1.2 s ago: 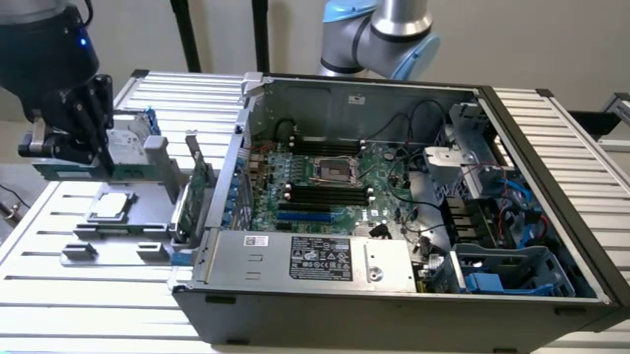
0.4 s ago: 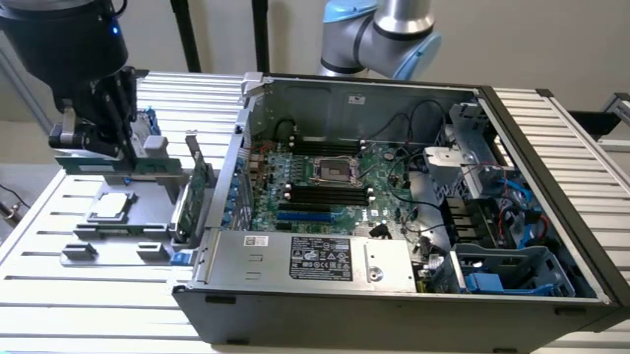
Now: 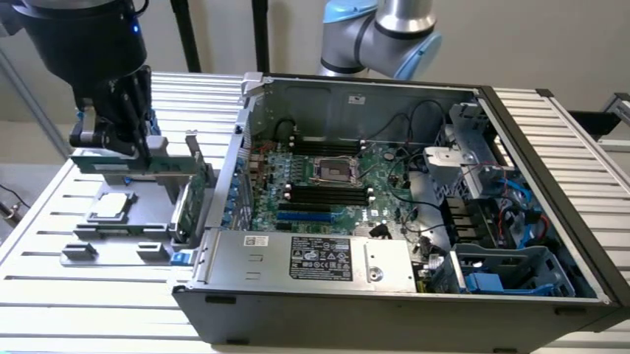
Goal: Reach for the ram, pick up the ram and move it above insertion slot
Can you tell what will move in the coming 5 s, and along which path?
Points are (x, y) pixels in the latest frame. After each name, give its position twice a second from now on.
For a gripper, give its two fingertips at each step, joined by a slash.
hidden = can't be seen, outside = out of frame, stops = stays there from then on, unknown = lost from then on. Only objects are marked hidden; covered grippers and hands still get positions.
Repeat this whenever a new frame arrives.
green RAM module: (135, 166) (152, 164) (169, 163) (187, 161) (206, 160) (222, 158) (235, 153) (247, 148) (258, 144) (270, 140) (280, 135)
gripper: (155, 161)/(154, 163) (172, 158)/(172, 160) (190, 155)/(190, 157) (208, 153)/(208, 155) (226, 150)/(226, 152) (240, 147)/(241, 149) (251, 142)/(252, 144) (261, 136)/(261, 138) (270, 131)/(271, 132) (279, 125)/(279, 127) (287, 120)/(287, 122)

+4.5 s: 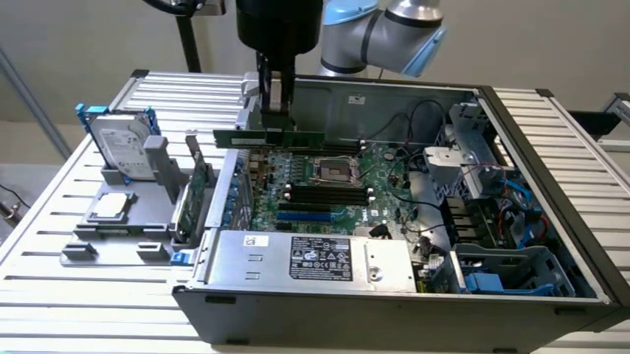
green RAM module: (270, 140) (280, 135) (289, 131) (302, 129) (314, 128) (325, 128) (330, 127) (332, 126) stops
gripper: (279, 125)/(279, 127) (287, 120)/(287, 122) (296, 116)/(296, 117) (306, 113)/(307, 114) (319, 111)/(320, 113) (328, 110)/(329, 112) (333, 109)/(333, 111) stops

